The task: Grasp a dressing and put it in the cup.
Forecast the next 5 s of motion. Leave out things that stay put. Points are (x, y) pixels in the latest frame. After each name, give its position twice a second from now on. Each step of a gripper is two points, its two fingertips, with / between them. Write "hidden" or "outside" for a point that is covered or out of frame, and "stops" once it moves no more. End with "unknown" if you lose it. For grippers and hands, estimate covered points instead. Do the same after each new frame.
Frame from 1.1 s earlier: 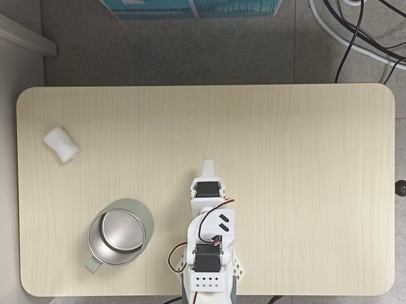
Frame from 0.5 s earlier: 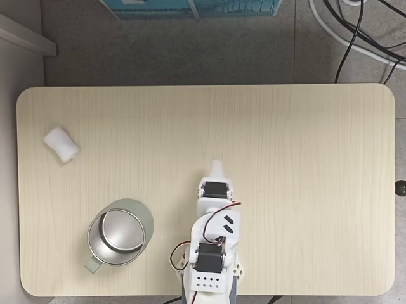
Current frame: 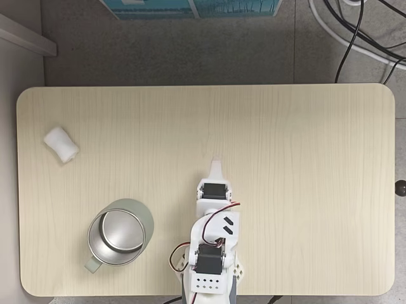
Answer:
white gauze dressing roll: (62, 144) (62, 144) (62, 144) (62, 144) hidden (62, 144) (65, 165) (93, 204) (116, 236) hidden hidden
white robot gripper: (216, 156)/(216, 161) (177, 138)/(181, 140) (106, 123)/(123, 122) (62, 146)/(91, 139) (57, 149)/(79, 141) (55, 151)/(71, 145) (60, 171)/(76, 165) (87, 212)/(103, 205) (109, 245)/(125, 239) (111, 254)/(127, 247) (114, 262)/(128, 255)

